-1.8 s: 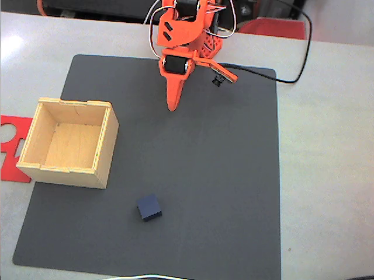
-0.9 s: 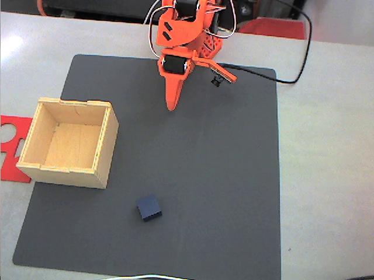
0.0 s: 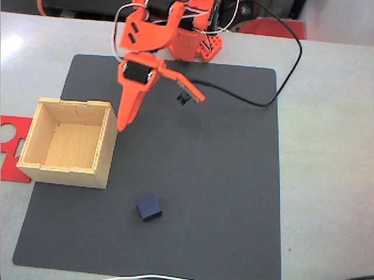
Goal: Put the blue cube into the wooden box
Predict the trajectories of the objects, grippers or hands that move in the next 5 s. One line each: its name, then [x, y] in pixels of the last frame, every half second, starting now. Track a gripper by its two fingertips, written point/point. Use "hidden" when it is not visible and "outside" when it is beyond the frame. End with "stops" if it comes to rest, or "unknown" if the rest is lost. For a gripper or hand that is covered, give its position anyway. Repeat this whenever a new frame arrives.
dark blue cube: [149, 208] [149, 208] [149, 208] [149, 208] [149, 208] [149, 208] [149, 208] [138, 182] [83, 125] [7, 81] [31, 121]
gripper: [128, 126]/[121, 132] [118, 164]/[114, 180] [126, 191]/[131, 218] [143, 203]/[153, 231] [152, 187]/[161, 217] [148, 188]/[156, 218] [144, 206]/[148, 218] [160, 200]/[165, 211] [48, 121]/[39, 127] [3, 86]/outside [33, 124]/[20, 130]

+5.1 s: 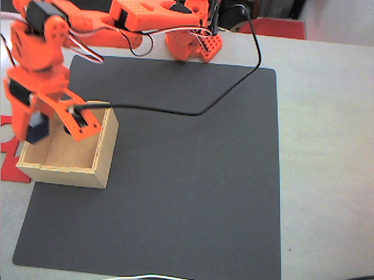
dark blue cube: [37, 128] [55, 140] [52, 127] [58, 124] [58, 132] [66, 144] [71, 151] stops
gripper: [41, 132]/[28, 139] [56, 138]/[44, 145] [60, 124]/[47, 131] [64, 119]/[52, 126] [63, 128]/[51, 135] [73, 145]/[62, 154] [76, 146]/[61, 159] [66, 138]/[62, 141] [93, 31]/[93, 31] outside [165, 29]/[165, 29]

